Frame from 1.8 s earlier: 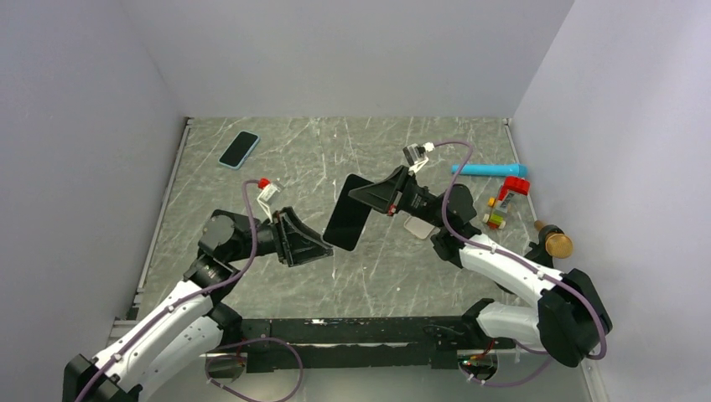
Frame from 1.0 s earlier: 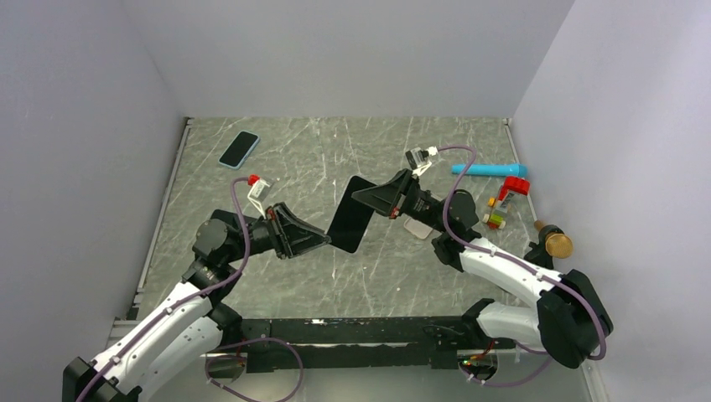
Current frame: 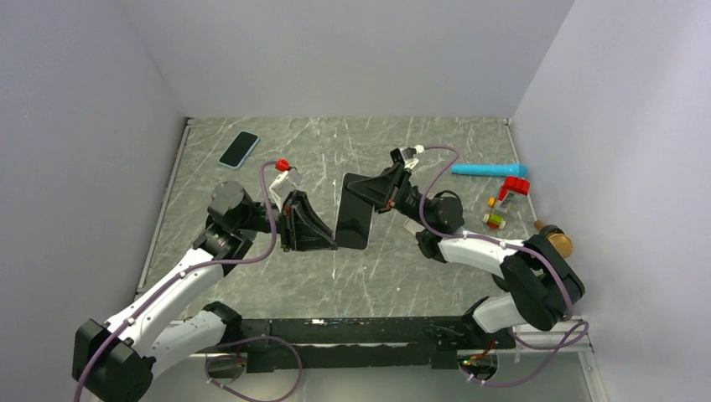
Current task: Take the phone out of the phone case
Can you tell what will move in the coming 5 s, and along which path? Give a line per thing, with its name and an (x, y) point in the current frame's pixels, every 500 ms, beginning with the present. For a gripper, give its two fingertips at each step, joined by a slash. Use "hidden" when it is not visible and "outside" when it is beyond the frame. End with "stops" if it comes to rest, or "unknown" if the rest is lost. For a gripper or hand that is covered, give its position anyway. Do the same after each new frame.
black phone: (354, 211) (353, 212) (351, 212) (347, 212) (354, 221) (355, 224) (351, 223) (347, 222) (347, 217) (351, 209) (340, 181)
clear phone case with white ring: (354, 211) (353, 212) (351, 212) (347, 212) (354, 221) (355, 224) (351, 223) (347, 222) (347, 217) (351, 209) (340, 181)
robot's left gripper: (340, 238)/(339, 241) (338, 239)/(338, 242) (336, 241)/(336, 245) (330, 228)/(331, 231) (319, 232)/(324, 254) (331, 212)/(335, 219) (340, 209)/(341, 211) (342, 210)/(343, 214) (346, 210)/(346, 210) (351, 201)/(351, 201) (340, 175)/(340, 175)
robot's right gripper: (346, 186)/(344, 187) (343, 184)/(340, 186) (338, 186)/(335, 189) (334, 184)/(331, 186) (335, 198)/(334, 199) (336, 201)/(336, 201) (328, 204)/(328, 205) (329, 196)/(329, 196) (330, 192)/(331, 192) (339, 190)/(350, 192) (368, 218)/(372, 218)

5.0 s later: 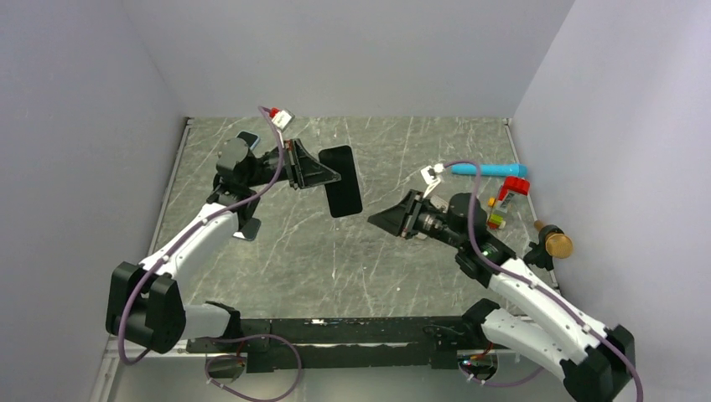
black phone: (340, 181) (337, 182) (334, 184) (333, 186) (341, 196) (337, 208) (336, 208) (334, 208) (335, 209) (339, 209) (338, 215)
clear phone case with white ring: (340, 181) (337, 182) (334, 184) (333, 186) (341, 196) (337, 208) (336, 208) (334, 208) (335, 209) (339, 209) (338, 215)
robot's left gripper: (341, 175)/(341, 175) (333, 178)/(333, 178) (332, 178)/(332, 179) (333, 180)/(333, 180) (342, 190)/(342, 191) (344, 191)/(344, 193) (343, 191)/(343, 191) (341, 188)/(341, 188) (342, 189)/(342, 189) (345, 190)/(345, 190) (344, 195)/(344, 196)
robot's right gripper: (369, 218)/(373, 218) (353, 218)/(356, 217) (350, 215)/(353, 215) (351, 208)/(358, 207) (343, 194)/(344, 193) (339, 205)/(339, 204) (352, 219)/(359, 214) (360, 238)/(361, 235) (358, 237)/(359, 235) (359, 231)/(363, 228) (363, 232)/(369, 228)

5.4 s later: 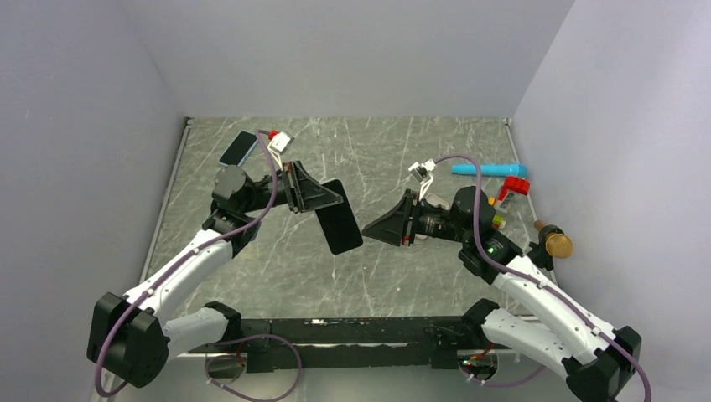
black phone: (338, 217) (338, 217) (339, 226) (341, 223) (358, 198) (360, 196) stops
clear phone case with white ring: (338, 217) (338, 217) (339, 226) (341, 223) (358, 198) (360, 196) stops
robot's left gripper: (343, 197)/(343, 197) (344, 197)/(344, 198) (349, 208)/(349, 209) (347, 203)/(348, 209) (335, 226)/(337, 226) (339, 225)/(340, 225) (343, 221)/(344, 221) (342, 221)/(343, 221) (341, 223)/(342, 223) (340, 228)/(343, 227) (339, 226)/(337, 226)
robot's right gripper: (363, 231)/(364, 228) (361, 230)/(364, 227) (349, 220)/(351, 217) (344, 217)/(344, 217) (364, 192)/(365, 193) stops

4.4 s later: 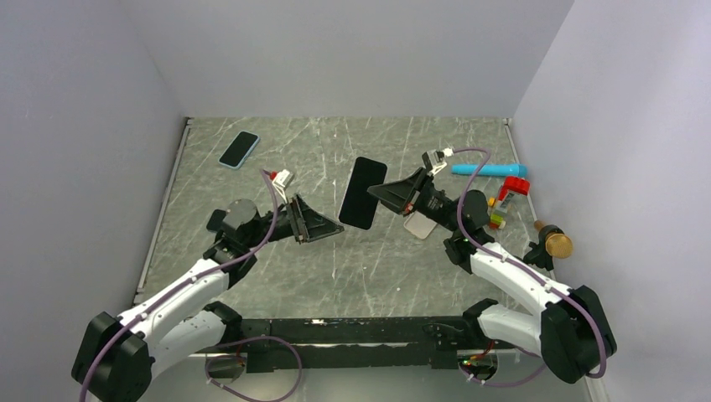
black phone: (362, 193) (361, 193) (360, 192) (360, 192) (358, 196) (358, 193) (357, 194) (356, 193) (354, 196) (350, 197) (342, 188)
clear phone case with white ring: (362, 193) (361, 193) (360, 192) (360, 192) (358, 196) (358, 193) (357, 194) (356, 193) (354, 196) (350, 197) (342, 188)
robot's left gripper: (340, 228)/(343, 226) (339, 227)/(337, 227) (340, 225)/(337, 224) (340, 226)/(337, 225) (339, 224)/(336, 224) (338, 225)/(335, 225) (338, 225)/(335, 225) (338, 224)/(336, 223) (339, 222)/(337, 219) (343, 216)/(344, 214) (344, 209)/(344, 209)
robot's right gripper: (368, 188)/(368, 189) (365, 189)/(365, 190) (365, 188)/(365, 188) (365, 188)/(365, 189) (363, 192)/(363, 192) (363, 189)/(363, 190) (362, 190)/(362, 190) (360, 190)/(360, 191) (360, 190)/(360, 190) (351, 193)/(351, 193) (349, 202)/(351, 199)

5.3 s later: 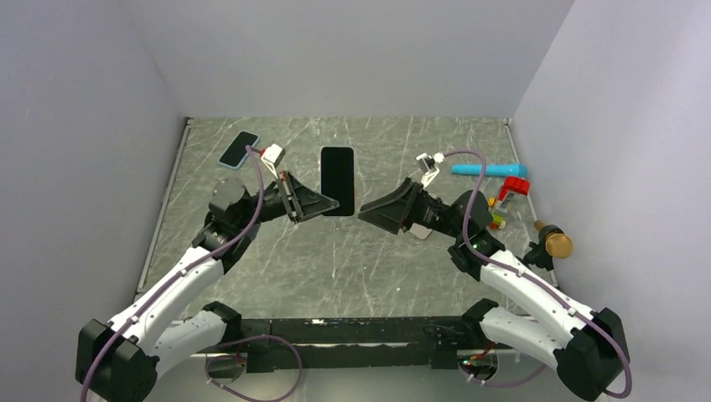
black phone: (338, 181) (333, 179) (322, 171) (310, 187) (257, 219) (218, 247) (218, 249) (219, 248) (222, 247) stops
clear phone case with white ring: (338, 181) (333, 179) (322, 171) (287, 240) (264, 270) (264, 270) (264, 270) (282, 262) (323, 242) (363, 220) (390, 192)
robot's left gripper: (338, 202)/(338, 202) (335, 200)/(335, 200) (327, 193)/(327, 193) (325, 211)/(325, 211) (247, 220)/(248, 219) (221, 248)/(221, 247) (229, 249)/(229, 248) (233, 249)/(233, 248) (237, 250)/(237, 246) (236, 261)/(240, 232) (239, 265)/(248, 237)
robot's right gripper: (359, 213)/(361, 207) (353, 211)/(353, 208) (330, 212)/(330, 211) (331, 199)/(331, 199) (332, 238)/(346, 241) (280, 254)/(308, 259) (262, 260)/(292, 263) (290, 268)/(291, 268) (339, 252)/(340, 252) (379, 219)/(379, 219) (406, 195)/(406, 195)

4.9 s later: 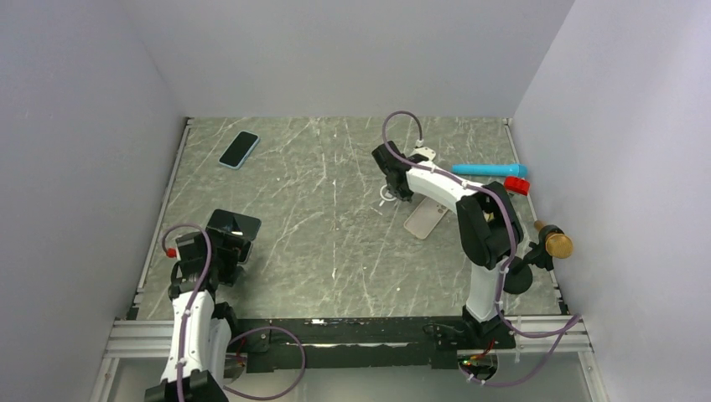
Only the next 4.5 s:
clear phone case with white ring: (389, 192) (398, 194) (402, 199) stops
phone in light blue case: (239, 150) (239, 150) (239, 150) (239, 150) (239, 150) (242, 149) (245, 148) (247, 150) (265, 170) (300, 211)
robot's left gripper: (240, 266)/(248, 238) (228, 242)/(243, 218) (227, 209)/(251, 191) (220, 175)/(237, 157) (206, 160)/(220, 141) (224, 160)/(238, 142) (231, 163)/(254, 152) (233, 164)/(255, 161) (251, 189)/(272, 189) (286, 228)/(314, 229)
robot's right gripper: (403, 195)/(404, 195) (414, 197)/(414, 197) (406, 190)/(427, 202) (386, 207)/(415, 210) (383, 221)/(408, 221) (384, 227)/(407, 227) (393, 227)/(415, 226) stops

